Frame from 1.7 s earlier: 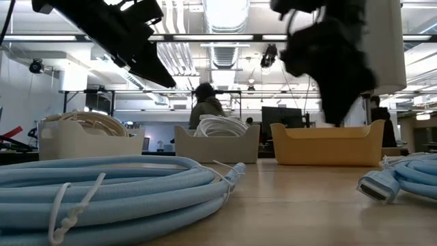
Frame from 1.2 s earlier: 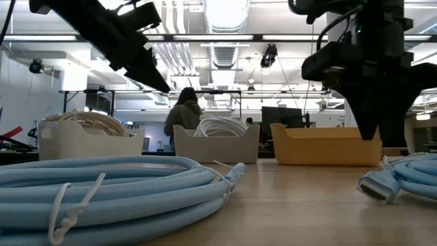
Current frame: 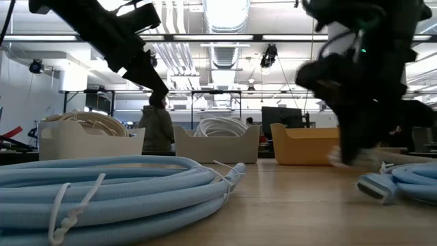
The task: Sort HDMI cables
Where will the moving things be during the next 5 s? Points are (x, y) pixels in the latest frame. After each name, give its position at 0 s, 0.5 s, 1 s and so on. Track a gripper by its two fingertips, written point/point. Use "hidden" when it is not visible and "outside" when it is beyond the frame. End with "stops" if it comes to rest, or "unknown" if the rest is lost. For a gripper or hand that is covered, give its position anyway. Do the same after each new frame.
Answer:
beige coiled cable: (384, 159) (289, 81) (257, 73) (244, 63) (231, 49) (214, 42) (178, 63) (138, 68) (114, 83) (107, 97) (102, 103)
robot's left gripper: (162, 87)/(164, 88) (162, 87)/(164, 89) (180, 71)/(181, 66) (198, 40)/(199, 29) (204, 27)/(206, 15) (207, 18)/(207, 17) (181, 62)/(182, 62) (121, 55)/(121, 54) (101, 79)/(102, 78) (97, 98)/(98, 97) (92, 104)/(94, 102)
robot's right gripper: (349, 165)/(352, 166) (262, 69)/(262, 71) (242, 74)/(243, 74) (213, 54)/(214, 54) (206, 41)/(207, 41) (205, 42)/(208, 42) (204, 42)/(210, 45) (205, 44)/(211, 46) (207, 50)/(213, 52) stops

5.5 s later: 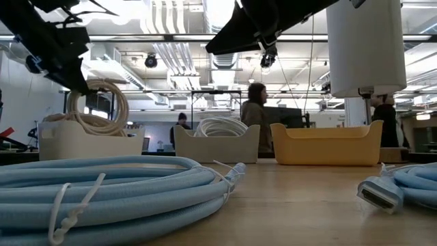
beige coiled cable: (98, 108) (94, 113) (100, 112) (113, 108) (115, 111) (109, 122) stops
cream plastic bin: (92, 143) (92, 143) (95, 143) (104, 143) stops
robot's left gripper: (82, 91)/(86, 91) (72, 110)/(76, 109) (80, 104)/(81, 104) (91, 101)/(92, 100) (92, 104)/(93, 103) (86, 115)/(89, 113) (74, 117)/(80, 112) (73, 107)/(79, 100) (91, 88)/(95, 82) (133, 34)/(132, 25) (139, 55)/(139, 46)
robot's right gripper: (208, 50)/(213, 52) (207, 53)/(213, 55) (207, 54)/(213, 55) (208, 54)/(212, 55) (208, 55)/(212, 56) (208, 57)/(213, 58) (208, 56)/(213, 58) (203, 52)/(207, 56) (200, 37)/(202, 50) (168, 61)/(170, 80) (143, 144)/(146, 156)

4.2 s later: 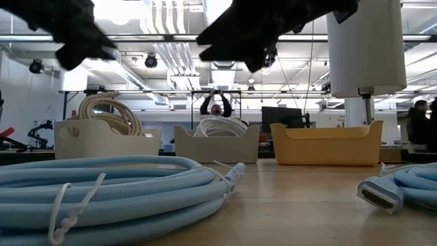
blue coiled HDMI cable: (109, 200) (111, 200) (113, 200) (120, 197) (232, 137) (282, 98) (297, 102) (309, 114) (318, 124) (317, 127) (315, 131)
robot's left gripper: (113, 67)/(115, 60) (135, 41)/(134, 33) (143, 53)/(142, 45) (143, 56)/(142, 47) (143, 53)/(143, 44) (145, 51)/(146, 42) stops
robot's right gripper: (197, 43)/(200, 57) (155, 91)/(157, 110) (141, 174)/(146, 179) (150, 188)/(150, 188) (237, 126)/(237, 126) (288, 75)/(290, 74) (320, 94)/(322, 93) (334, 109)/(336, 108) (330, 105)/(332, 104) (325, 108)/(331, 103) (313, 106)/(322, 100)

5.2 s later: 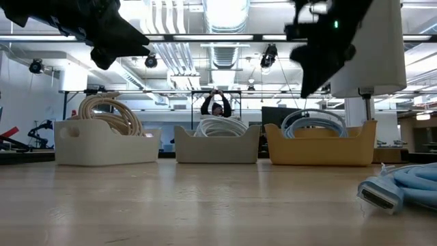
blue coiled HDMI cable: (408, 187) (409, 187) (409, 187) (409, 187) (407, 186) (384, 153) (342, 122) (295, 94) (318, 115) (324, 132) (324, 134)
robot's right gripper: (303, 98)/(310, 94) (366, 78)/(362, 89) outside outside outside (421, 169)/(417, 170) (311, 99)/(311, 98) (304, 82)/(306, 80) (325, 102)/(326, 100) (334, 121)/(336, 117) (318, 111)/(323, 107)

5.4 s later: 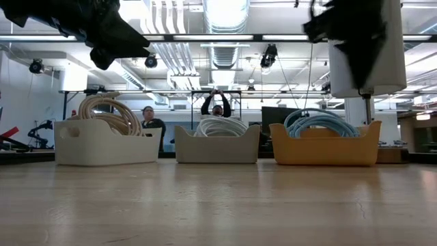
blue coiled HDMI cable: hidden hidden hidden hidden hidden hidden hidden hidden hidden (305, 93) (322, 104)
robot's left gripper: (146, 52)/(146, 44) (146, 52)/(146, 45) (146, 52)/(146, 45) (149, 41)/(152, 35) (152, 27)/(154, 20) (152, 25)/(155, 18) (152, 25)/(155, 19) (152, 24)/(154, 18) (152, 24)/(154, 18) (152, 24)/(154, 18) (151, 27)/(154, 21)
robot's right gripper: (353, 90)/(356, 88) outside outside outside outside outside outside outside (312, 104)/(314, 105) (281, 87)/(283, 87) (309, 111)/(311, 110)

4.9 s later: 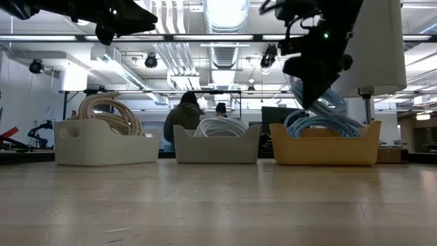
blue coiled HDMI cable: (320, 101) (328, 118) (326, 120) (324, 123) stops
robot's left gripper: (151, 27)/(154, 21) (151, 27)/(154, 21) (151, 27)/(154, 21) (146, 24)/(146, 18) (131, 39)/(131, 34) (123, 49)/(121, 44) (115, 52)/(113, 46) (113, 68)/(113, 63) (113, 77)/(112, 73) stops
robot's right gripper: (304, 106)/(305, 105) (313, 124)/(316, 122) (289, 101)/(295, 99) (277, 46)/(279, 47) (293, 16)/(288, 24) (322, 41)/(316, 48) (344, 47)/(337, 54) (356, 48)/(348, 54) (362, 51)/(354, 57) (361, 57)/(352, 62) (361, 57)/(352, 62)

